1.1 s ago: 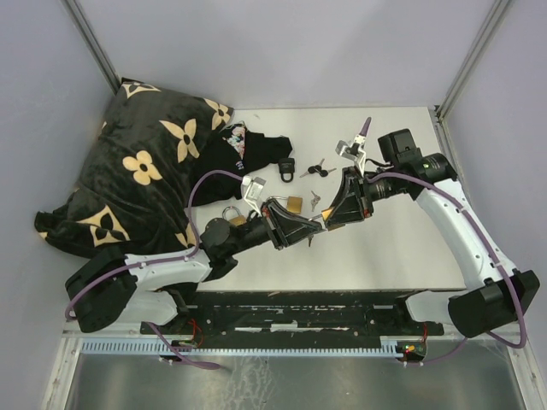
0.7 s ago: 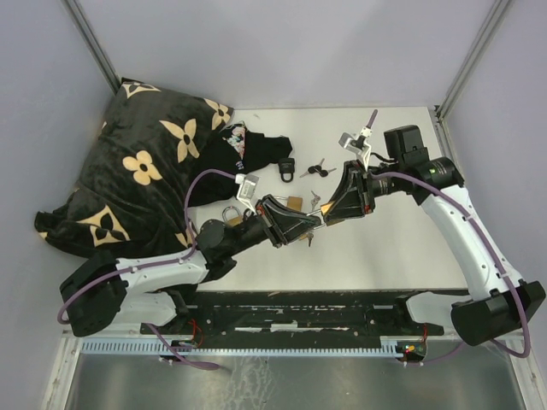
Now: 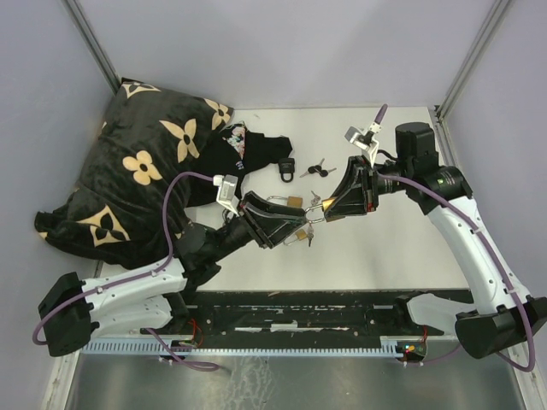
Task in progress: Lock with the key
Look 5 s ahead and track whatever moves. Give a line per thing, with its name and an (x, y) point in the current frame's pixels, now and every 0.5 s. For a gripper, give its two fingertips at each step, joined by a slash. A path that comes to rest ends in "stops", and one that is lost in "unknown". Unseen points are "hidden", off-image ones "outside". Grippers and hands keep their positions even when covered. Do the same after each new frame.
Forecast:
brass padlock: (325, 211) (325, 212) (325, 212) (330, 212) (336, 213) (339, 216) (328, 206) (328, 202) (328, 202) (325, 201) (311, 200)
robot's left gripper: (304, 210)/(306, 218) (309, 215)/(310, 221) (308, 216)/(309, 218) (316, 219)/(316, 219) (328, 220)/(328, 220) (331, 223)/(331, 223) (305, 217)/(313, 227) (314, 205)/(320, 211) (317, 200)/(319, 203) (316, 199)/(316, 199) (303, 198)/(303, 198)
robot's right gripper: (324, 211)/(323, 208) (324, 212)/(323, 209) (324, 213)/(323, 210) (325, 215)/(324, 211) (330, 214)/(328, 211) (333, 216)/(331, 212) (325, 204)/(325, 201) (324, 200)/(324, 197) (324, 200)/(324, 198) (327, 207)/(327, 195) (335, 202)/(335, 193)

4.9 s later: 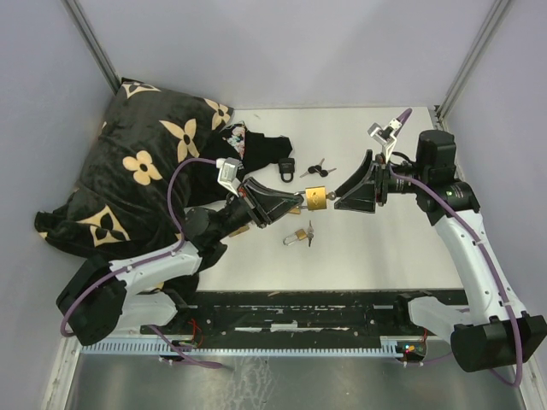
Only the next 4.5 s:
brass padlock: (311, 199) (314, 207) (314, 207) (314, 207) (312, 206) (305, 205) (348, 212) (371, 221) stops
small silver key: (328, 196) (330, 205) (330, 205) (330, 206) (336, 203) (352, 196) (372, 202) (384, 212) (391, 218) (393, 220)
robot's left gripper: (303, 197)/(303, 197) (305, 204)/(305, 204) (307, 205)/(307, 205) (307, 204)/(307, 204) (306, 204)/(306, 204) (289, 198)/(289, 198) (341, 209)/(341, 209) (369, 220)/(370, 220) (353, 209)/(369, 209) (309, 162)/(333, 172)
robot's right gripper: (335, 203)/(335, 192) (335, 201)/(335, 194) (332, 204)/(332, 199) (333, 205)/(332, 200) (335, 203)/(335, 203) (358, 193)/(358, 193) (377, 201)/(377, 201) (386, 212)/(386, 212) (391, 214)/(399, 219) (399, 194)/(425, 189)

